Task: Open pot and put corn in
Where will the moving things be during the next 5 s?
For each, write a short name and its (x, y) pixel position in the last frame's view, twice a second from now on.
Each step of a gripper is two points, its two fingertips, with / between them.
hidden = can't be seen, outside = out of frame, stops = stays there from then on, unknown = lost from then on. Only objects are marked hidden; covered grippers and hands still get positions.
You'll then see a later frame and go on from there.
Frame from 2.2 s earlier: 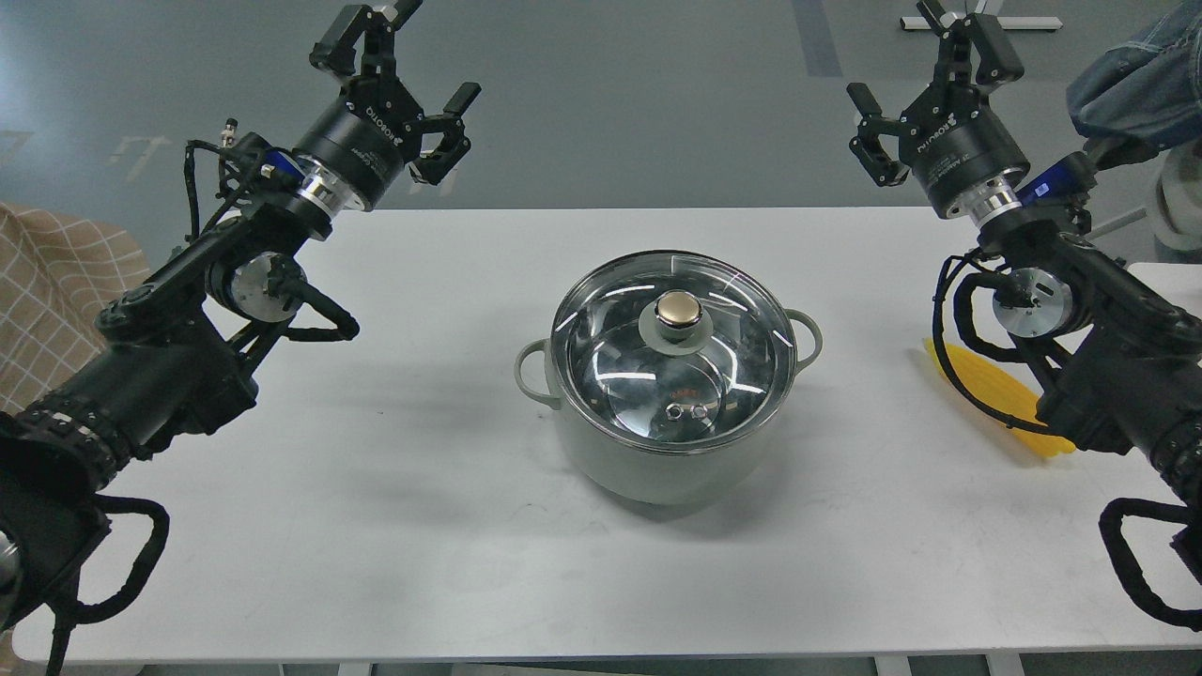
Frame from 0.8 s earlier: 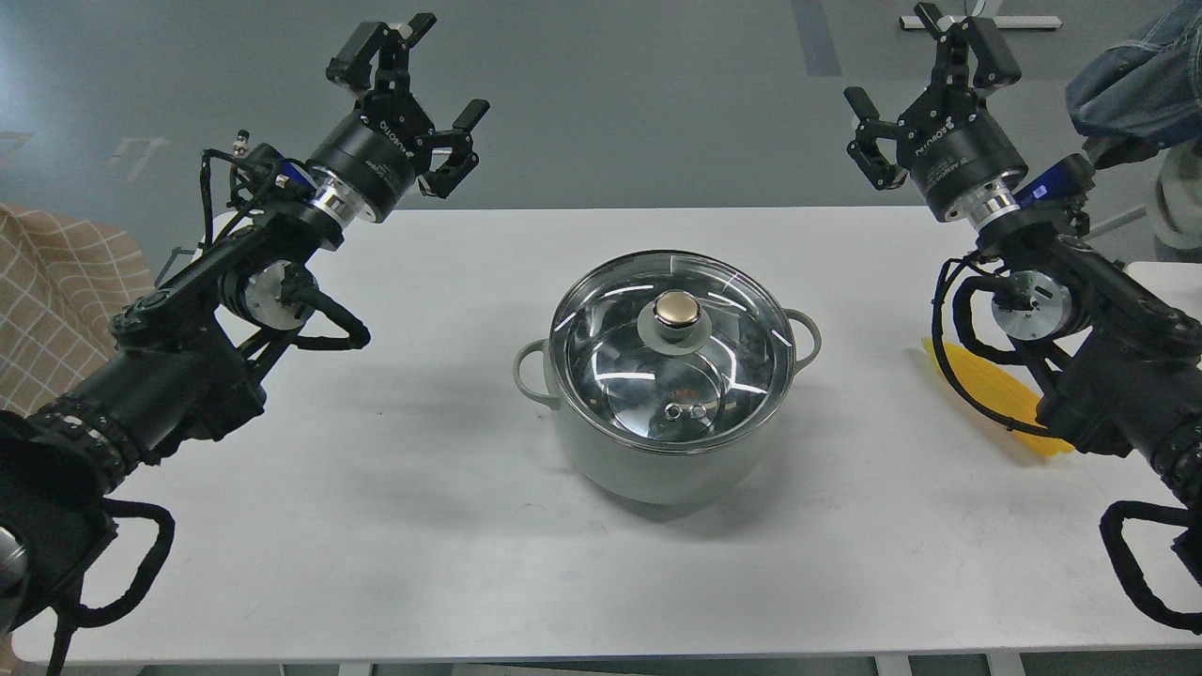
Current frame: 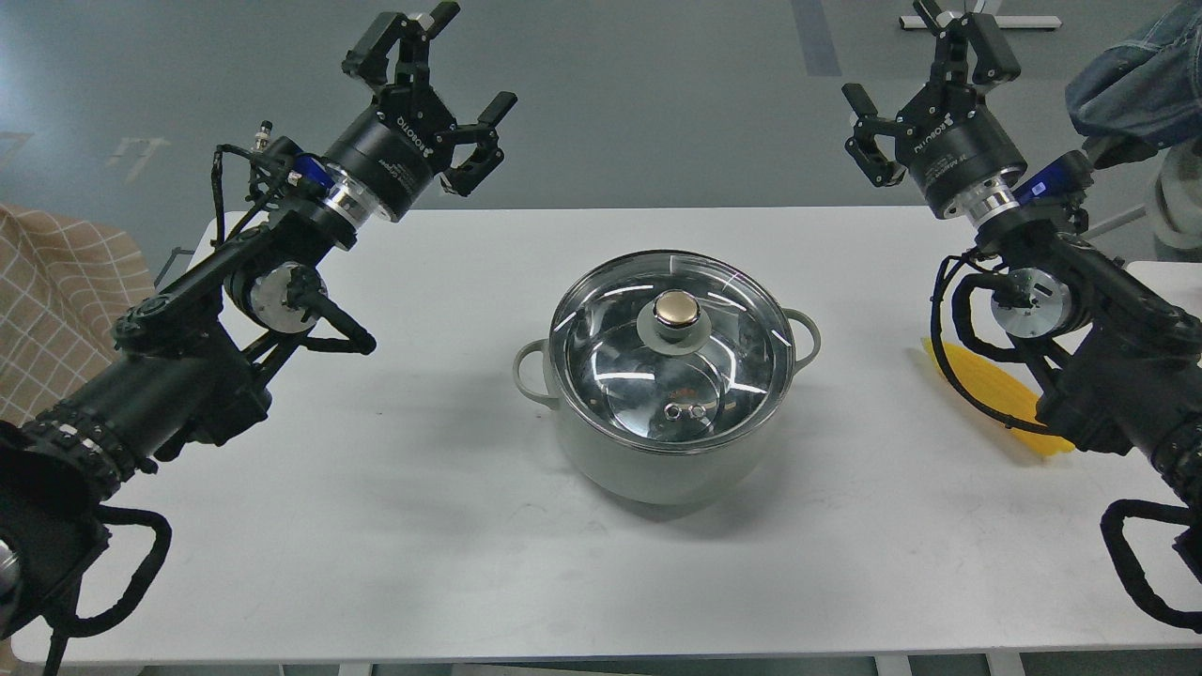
glass pot lid: (672, 349) (672, 349) (672, 349) (672, 349) (672, 349) (672, 349) (664, 327) (564, 262) (375, 281) (310, 352) (298, 380)
robot's left gripper: (451, 13)/(506, 95) outside/(611, 55) (760, 270)/(715, 203) (710, 318)/(672, 258) (702, 329)/(667, 275) (696, 331)/(672, 292) (692, 303)/(692, 303) (561, 194)/(561, 194) (353, 253)/(353, 253) (305, 327)/(305, 327) (294, 347)/(285, 344)
robot's right gripper: (913, 11)/(848, 88) (986, 19)/(917, 96) (1003, 39)/(933, 116) (995, 54)/(927, 129) (991, 56)/(924, 131) (990, 58)/(923, 133) (988, 62)/(922, 137) (987, 62)/(921, 137) (981, 72)/(916, 145) stops

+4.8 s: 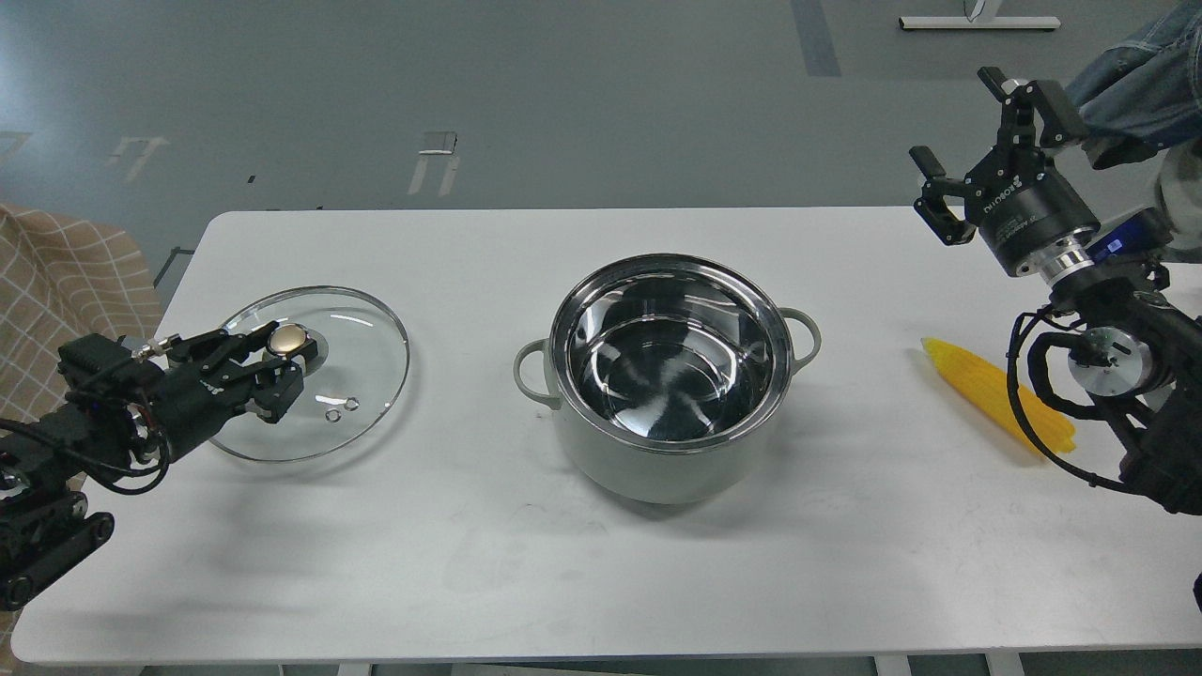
glass pot lid: (304, 374) (292, 385) stops
yellow corn cob: (999, 396) (999, 396) (999, 396) (999, 396) (999, 396) (999, 396) (1001, 395) (1001, 386) (972, 262) (765, 250) (718, 305)
robot's left gripper: (299, 339)/(299, 338) (293, 358)/(274, 351) (304, 369)/(251, 351) (271, 228)/(219, 235) outside outside outside outside outside stops
robot's right gripper: (978, 78)/(914, 151) (976, 82)/(912, 155) (975, 84)/(912, 156) (990, 67)/(926, 142) (926, 120)/(949, 171) (992, 315)/(1059, 291) (987, 390)/(1046, 364) (993, 396)/(1000, 393) (956, 262)/(962, 258) (748, 264)/(753, 258) (682, 335)/(693, 319)

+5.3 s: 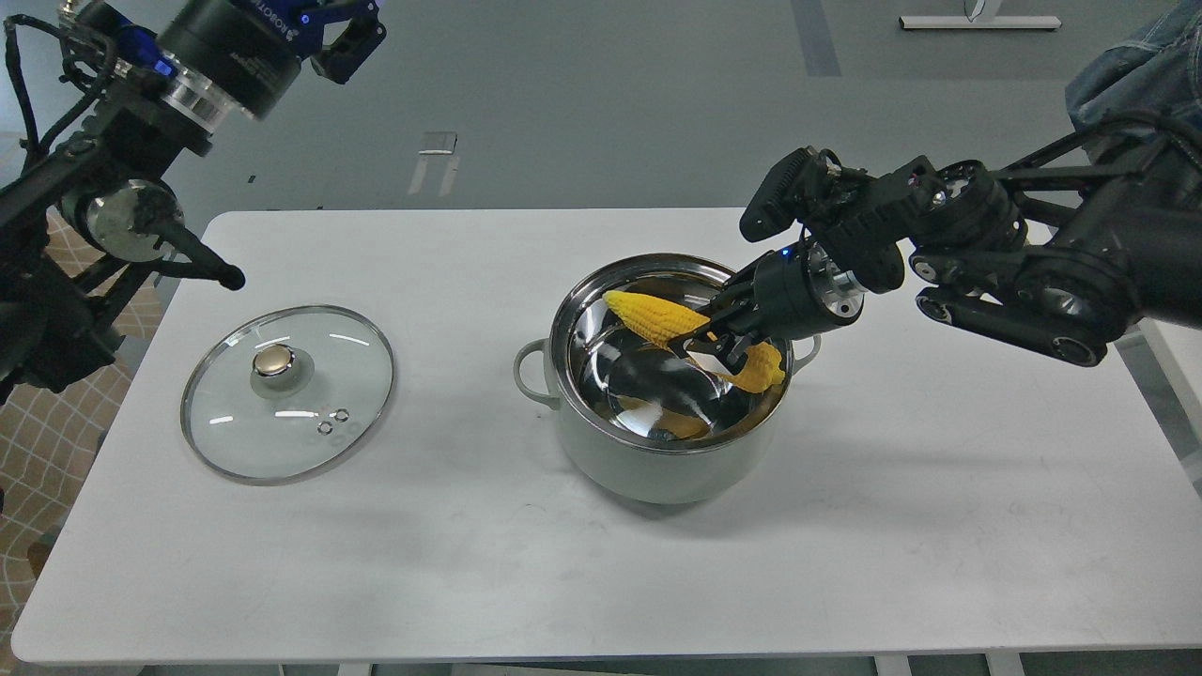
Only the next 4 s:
yellow corn cob: (695, 338) (676, 373) stops
robot's left gripper: outside outside outside outside/(435, 52) (426, 63)/(476, 139) (416, 56)/(468, 132) stops
robot's right gripper: (684, 363)/(706, 329) (677, 368)/(709, 316) (639, 144)/(697, 133) outside/(791, 27) (858, 8)/(810, 92) (869, 38)/(820, 117) (870, 39)/(820, 118) (869, 39)/(819, 118) (859, 42)/(811, 121)

